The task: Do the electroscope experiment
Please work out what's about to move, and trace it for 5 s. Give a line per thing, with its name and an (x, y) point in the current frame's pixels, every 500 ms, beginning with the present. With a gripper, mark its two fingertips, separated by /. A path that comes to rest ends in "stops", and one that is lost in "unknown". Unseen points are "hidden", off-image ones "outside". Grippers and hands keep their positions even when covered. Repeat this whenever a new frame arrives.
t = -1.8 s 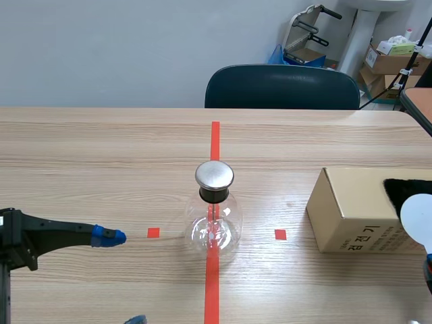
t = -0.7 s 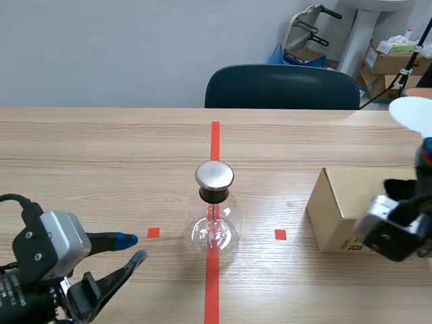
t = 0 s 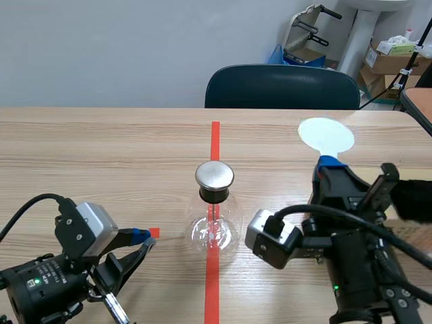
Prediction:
white paddle with red-taped handle: (327, 142) (299, 162) (300, 161) (301, 150) (301, 150) (300, 155) (297, 154) (296, 154) (296, 154) (299, 154) (300, 154)
robot's left gripper: (152, 238)/(153, 239) (160, 243)/(161, 244) (166, 246)/(167, 248) stops
robot's right gripper: (321, 170)/(322, 169) (298, 187)/(298, 186) (301, 183)/(302, 183) (299, 176)/(299, 175) (299, 176)/(299, 175) (297, 179)/(298, 178) (293, 179)/(294, 179) (294, 179)/(294, 179) (294, 179)/(294, 179) (298, 179)/(298, 178) (298, 179)/(298, 178)

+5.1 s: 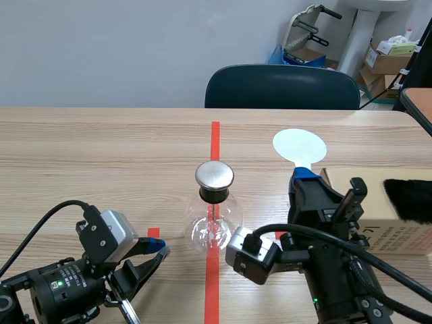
white paddle with red-taped handle: (300, 154) (263, 160) (245, 164) (257, 166) (268, 167) (252, 172) (237, 176) (229, 178) (252, 172) (275, 167) (311, 164)
robot's right gripper: (298, 179)/(298, 178) (282, 181)/(283, 180) (231, 198)/(232, 198) (225, 205)/(225, 204) (270, 194)/(270, 193) (324, 188)/(324, 187) (277, 192)/(277, 191) (226, 212)/(226, 211) (222, 214)/(222, 214) (265, 195)/(266, 194) (321, 187)/(321, 186)

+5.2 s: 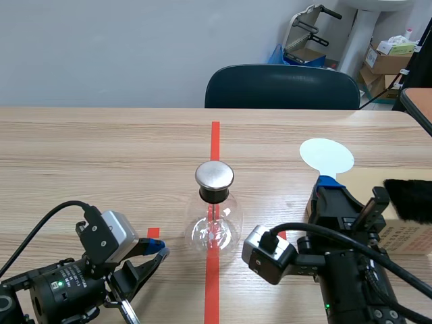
white paddle with red-taped handle: (327, 163) (327, 163) (327, 163) (322, 163) (286, 166) (227, 179) (221, 181) (218, 182) stops
robot's right gripper: (321, 187)/(321, 186) (321, 187)/(321, 186) (321, 187)/(321, 186) (321, 187)/(321, 186) (283, 190)/(283, 190) (229, 210)/(229, 210) (226, 212)/(226, 211) stops

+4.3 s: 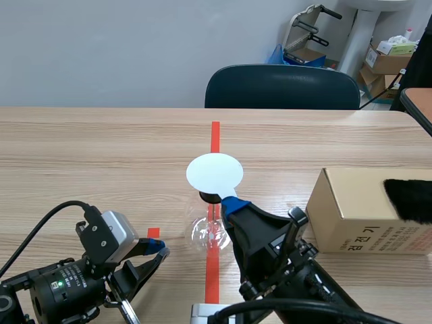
white paddle with red-taped handle: (218, 182) (218, 182) (218, 182) (230, 178) (259, 169) (288, 159) (317, 159) (271, 164) (227, 174) (233, 175) (291, 163)
robot's right gripper: (226, 212)/(226, 211) (226, 212)/(226, 211) (226, 212)/(226, 211) (226, 212)/(226, 211) (228, 207)/(228, 206) (289, 186)/(289, 185) (330, 184)/(330, 183) (265, 191)/(265, 191) (229, 207)/(229, 206) (230, 207)/(230, 206) (282, 187)/(282, 186)

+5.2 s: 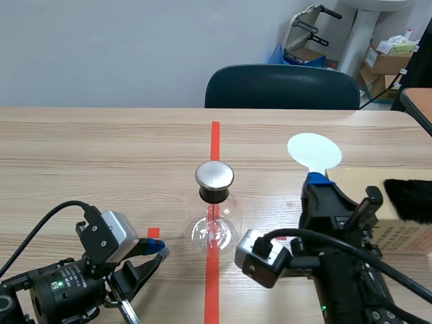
white paddle with red-taped handle: (315, 159) (287, 161) (249, 169) (217, 179) (248, 169) (318, 159) (319, 159) (321, 159) (323, 159) (326, 161) (337, 165)
robot's right gripper: (312, 184)/(312, 183) (313, 184)/(314, 183) (245, 199)/(245, 198) (223, 210)/(223, 210) (250, 197)/(250, 196) (315, 184)/(315, 183) (318, 184)/(318, 183) (318, 184)/(318, 183) (318, 184)/(318, 183) (318, 184)/(318, 183) (336, 191)/(336, 190)

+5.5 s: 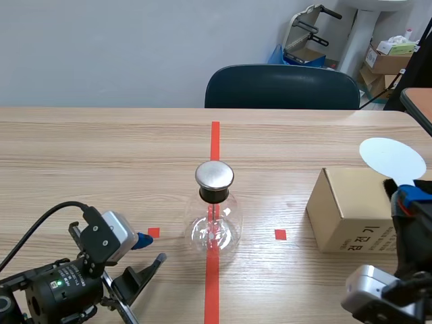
white paddle with red-taped handle: (396, 169) (388, 183) (380, 196) (372, 209) stops
robot's left gripper: (152, 242)/(163, 254) (120, 234)/(141, 266) (106, 257)/(128, 300) (112, 257)/(135, 313) (112, 257)/(135, 312) (112, 257)/(135, 312) (112, 259)/(135, 314) (114, 245)/(139, 301) stops
robot's right gripper: (401, 199)/(402, 198) (386, 210)/(387, 209) (375, 231)/(376, 231) (377, 232)/(377, 231) (359, 253)/(394, 207) (359, 253)/(394, 208) (356, 258)/(391, 211) stops

